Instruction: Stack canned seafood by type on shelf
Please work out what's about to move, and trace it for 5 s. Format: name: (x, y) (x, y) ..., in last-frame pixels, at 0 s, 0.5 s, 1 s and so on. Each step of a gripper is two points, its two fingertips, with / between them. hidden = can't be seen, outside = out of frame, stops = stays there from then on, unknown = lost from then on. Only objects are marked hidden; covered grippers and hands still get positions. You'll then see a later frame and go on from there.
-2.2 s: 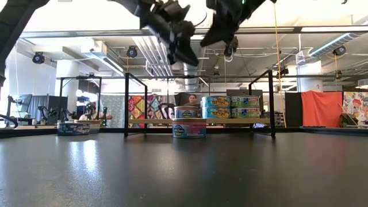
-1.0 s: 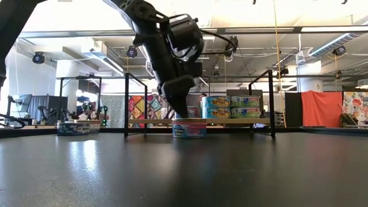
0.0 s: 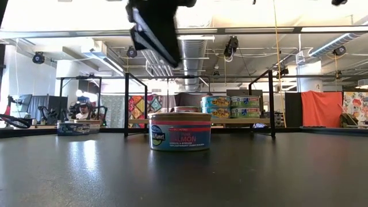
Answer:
blue and pink salmon can: (180, 132) (180, 132) (180, 132) (180, 132) (180, 132) (180, 132) (185, 132) (219, 133) (246, 135) (243, 135) (227, 133)
left gripper: (175, 67)/(178, 65) (135, 93)/(138, 91) (118, 115)/(121, 113) (115, 135)/(119, 132) (125, 133)/(130, 129) (137, 126)/(143, 121) (155, 136)/(160, 131) (191, 155)/(195, 149) (200, 165)/(207, 155) (134, 162)/(158, 152) (66, 155)/(101, 149)
right gripper: outside (339, 25)/(336, 22) (332, 41)/(329, 38) (322, 68)/(317, 64) (313, 76)/(308, 72) (304, 79)/(300, 75) (338, 86)/(333, 83) (354, 100)/(349, 97) (345, 135)/(339, 131) (307, 152)/(300, 145) (267, 136)/(260, 125)

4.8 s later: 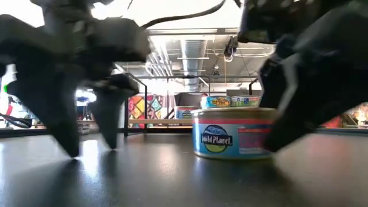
blue and pink salmon can: (235, 134) (215, 132) (212, 132) stops
left gripper: (75, 158)/(113, 149) (53, 150)/(84, 147) (79, 143)/(94, 140) (95, 138)/(103, 134) (135, 116)/(139, 111) (136, 117)/(144, 115) (127, 126)/(140, 126) (123, 136)/(141, 137) (131, 146)/(154, 144) (162, 151)/(176, 138) (181, 148)/(185, 135)
right gripper: (270, 151)/(265, 141) (263, 112)/(253, 102) (244, 53)/(240, 50) (250, 51)/(245, 46) (273, 55)/(273, 39) (283, 76)/(282, 63) (290, 101)/(285, 94) (282, 117)/(275, 113) (259, 121)/(251, 114) (256, 140)/(249, 128) (248, 145)/(242, 133)

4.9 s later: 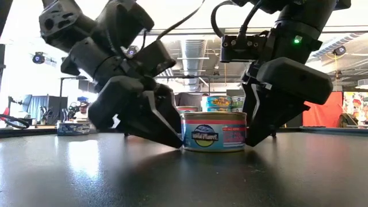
blue and pink salmon can: (214, 132) (203, 132) (204, 132) (197, 125) (197, 129) (193, 105) (189, 81) (183, 71) (184, 85) (184, 86) (185, 90)
left gripper: (181, 147)/(185, 135) (181, 151)/(185, 135) (189, 149)/(192, 133) (209, 146)/(201, 129) (212, 143)/(204, 129) (206, 115)/(196, 104) (200, 87)/(189, 79) (192, 76)/(181, 71) (192, 90)/(181, 85) (192, 91)/(181, 86) (193, 95)/(182, 90)
right gripper: (250, 146)/(244, 133) (238, 141)/(235, 132) (259, 148)/(254, 136) (212, 128)/(225, 126) (237, 132)/(235, 128) (227, 97)/(229, 98) (216, 62)/(224, 68) (204, 51)/(214, 58) (179, 60)/(185, 67) (185, 74)/(192, 77) (186, 78)/(192, 80)

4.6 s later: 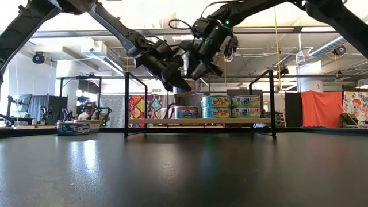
blue and pink salmon can: (185, 86) (186, 91) (187, 96) (187, 99) stops
left gripper: (191, 91)/(181, 86) (193, 96)/(182, 91) (194, 101)/(183, 96) (195, 103)/(185, 99) (197, 103)/(186, 99) (198, 103)/(186, 99) (197, 103)/(186, 99) (195, 103)/(185, 99) (193, 103)/(181, 99) stops
right gripper: (187, 77)/(194, 79) (186, 78)/(192, 80) (185, 79)/(189, 82) (182, 86)/(185, 88) (180, 86)/(183, 88) (187, 91)/(190, 93) stops

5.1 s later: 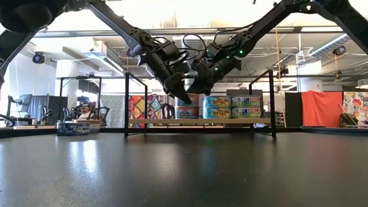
left gripper: (191, 104)/(182, 99) (186, 96)/(179, 95) (181, 89)/(175, 91) (181, 67)/(175, 71) (182, 41)/(176, 47) (176, 28)/(170, 36) (158, 29)/(151, 40) (141, 29)/(136, 41) (137, 33)/(133, 44) (137, 30)/(133, 42) (136, 27)/(133, 40)
right gripper: (186, 91)/(189, 93) (187, 91)/(190, 93) (188, 91)/(191, 93) (200, 92)/(203, 93) (215, 93)/(218, 94) (231, 92)/(233, 92) (239, 93)/(242, 93) (234, 98)/(237, 98) (231, 97)/(234, 97) (234, 96)/(237, 96) (237, 96)/(240, 96)

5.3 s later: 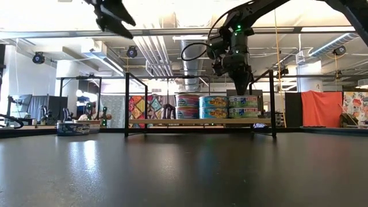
dark blue albacore tuna can: (73, 129) (73, 129) (73, 129) (73, 129) (74, 129) (69, 130) (90, 133) (165, 136) (182, 136) stops
left gripper: (136, 25)/(133, 39) (102, 61)/(114, 63) (81, 93)/(97, 91) (75, 103)/(87, 100) (74, 119)/(81, 118) (72, 122)/(76, 122) (95, 122)/(99, 121) (181, 98)/(184, 96) (171, 78)/(180, 77) (125, 79)/(146, 82) (79, 81)/(112, 86)
right gripper: (239, 96)/(242, 96) (237, 49)/(240, 49) outside outside outside outside outside (277, 21)/(282, 22) (274, 28)/(277, 29) (266, 51)/(266, 50) (259, 74)/(254, 70)

